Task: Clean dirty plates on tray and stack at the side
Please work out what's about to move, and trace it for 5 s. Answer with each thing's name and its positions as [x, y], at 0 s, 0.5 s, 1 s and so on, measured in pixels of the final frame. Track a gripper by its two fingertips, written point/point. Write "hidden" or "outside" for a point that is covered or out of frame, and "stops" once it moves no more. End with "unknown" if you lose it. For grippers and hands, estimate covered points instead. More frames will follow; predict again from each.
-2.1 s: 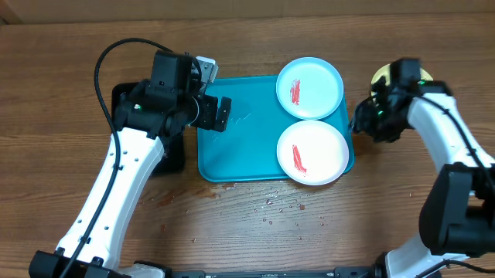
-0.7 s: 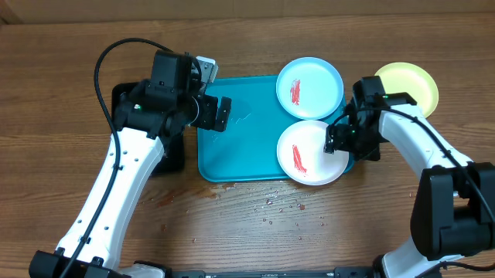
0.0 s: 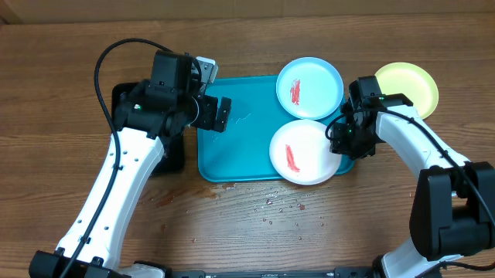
pale pink plate: [306, 152] [302, 151] [297, 149] [272, 139] [257, 137] stops
robot's left gripper: [191, 100]/[229, 110] [191, 100]/[229, 110] [191, 100]/[229, 110] [191, 100]/[229, 109] [188, 100]/[227, 108] [162, 111]/[203, 115] [130, 151]/[166, 143] [137, 139]/[165, 132] [149, 139]/[168, 134] [152, 139]/[170, 134] [156, 140]/[168, 137]
robot's right gripper: [333, 148]/[343, 150] [335, 153]/[340, 154] [330, 150]/[330, 150] [297, 138]/[297, 138] [286, 134]/[298, 136] [283, 136]/[298, 138] [289, 130]/[305, 130] [291, 133]/[306, 132] [291, 133]/[306, 133] [282, 134]/[315, 133] [283, 135]/[316, 134]

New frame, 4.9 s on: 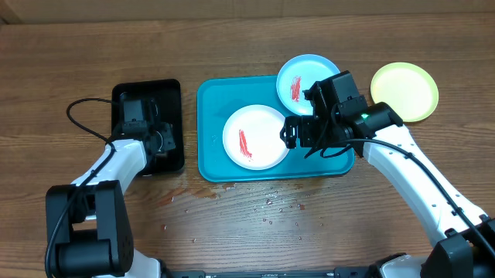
green and pink sponge: [159, 141] [159, 141] [156, 136] [148, 119] [153, 121] [194, 117] [231, 130] [247, 137] stops
robot's left gripper: [155, 140]/[169, 136] [162, 139]/[163, 139] [160, 141]/[161, 141] [147, 118]/[147, 118] [148, 118]/[148, 118] [209, 108]/[209, 108] [250, 128]/[250, 128] [246, 134]/[246, 134] stops
robot's right gripper: [283, 135]/[316, 134] [283, 135]/[316, 134] [283, 136]/[316, 135] [283, 137]/[316, 135] [283, 138]/[316, 136] [310, 124]/[342, 129] [310, 121]/[340, 124] [305, 132]/[331, 134] [295, 138]/[315, 139] [287, 137]/[304, 136] [284, 136]/[296, 134]

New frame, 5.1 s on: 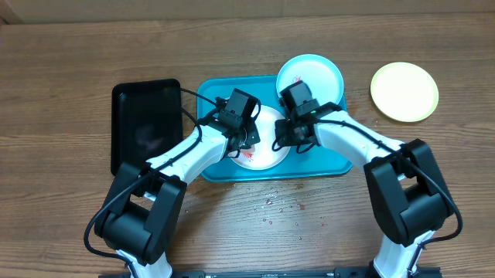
pale pink plate: [258, 137] [255, 138] [253, 138] [250, 132] [248, 129] stops
green and pink sponge: [247, 138] [247, 139] [249, 141] [248, 137] [243, 134] [236, 132] [243, 133] [235, 134] [247, 137] [251, 134] [242, 136]
robot's left gripper: [245, 136]/[245, 136] [245, 136]/[245, 136] [246, 139]/[247, 139] [244, 134]/[244, 134] [226, 127]/[226, 127] [239, 132]/[239, 132] [243, 129]/[243, 129] [233, 135]/[233, 135] [248, 135]/[248, 135] [253, 129]/[253, 129] [234, 126]/[234, 126]

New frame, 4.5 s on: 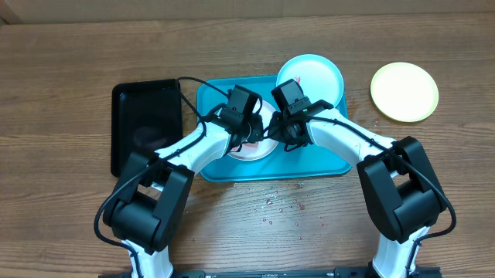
pale pink plate: [248, 128] [248, 129] [248, 129] [248, 129] [248, 129] [248, 130] [247, 131] [249, 133] [250, 134] [257, 128] [277, 97]
green and pink sponge: [251, 134] [242, 136] [232, 138] [232, 135] [231, 129] [216, 117] [201, 106] [150, 115] [157, 138] stops
robot's left gripper: [253, 129]/[253, 129] [234, 126]/[234, 126] [230, 138]/[230, 138] [247, 140]/[248, 140] [231, 123]/[231, 123] [225, 134]/[225, 134] [192, 100]/[192, 100] [142, 114]/[142, 114] [147, 138]/[158, 133] [131, 130]/[166, 116] [109, 106]/[151, 92]
robot's right gripper: [282, 133]/[282, 133] [283, 133]/[283, 133] [282, 133]/[282, 133] [283, 134]/[283, 134] [283, 135]/[283, 135] [283, 135]/[283, 135] [283, 135]/[283, 135] [285, 137]/[285, 137] [285, 138]/[285, 138] [290, 131]/[290, 131] [320, 99]/[320, 99]

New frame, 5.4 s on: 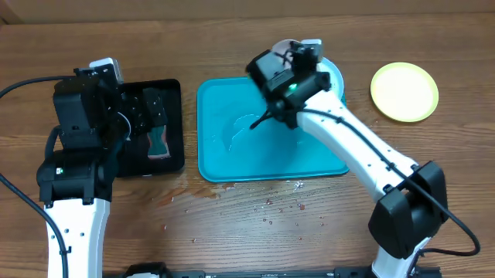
pale pink plate: [285, 69] [271, 53] [262, 43] [256, 53] [244, 71] [232, 90] [308, 68] [402, 58] [417, 57] [412, 67] [411, 79]
robot's left gripper: [117, 103]/[160, 93] [116, 103]/[160, 93] [102, 106]/[144, 93] [103, 105]/[145, 93] [103, 105]/[145, 93] [113, 123]/[153, 111] [125, 140]/[163, 127] [131, 136]/[169, 125] [133, 131]/[172, 121] stops
robot's right gripper: [321, 84]/[321, 84] [302, 72]/[302, 72] [293, 69]/[293, 69] [294, 68]/[294, 68] [292, 65]/[292, 65] [273, 91]/[273, 91] [338, 81]/[338, 81] [444, 83]/[444, 83] [444, 81]/[444, 81] [439, 92]/[439, 92] [433, 95]/[443, 107]

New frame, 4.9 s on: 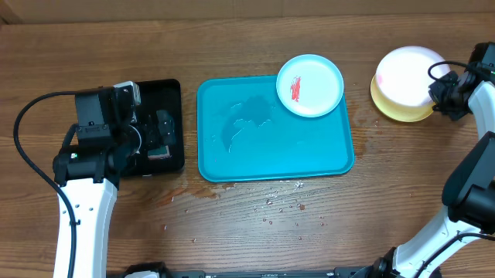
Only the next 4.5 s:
pale pink plate: [412, 76] [406, 89] stops
light blue plate: [310, 86] [310, 86] [310, 86] [310, 86] [310, 86] [310, 86] [304, 85] [290, 96] [275, 116] [269, 122]
robot's right gripper: [436, 96]/[442, 103] [428, 90]/[439, 104] [355, 69]/[370, 78] [329, 92]/[343, 102] [323, 95]/[347, 114] [314, 94]/[336, 113] [322, 105]/[329, 111] [326, 113]/[326, 113] [312, 130]/[312, 130] [297, 133]/[304, 135]

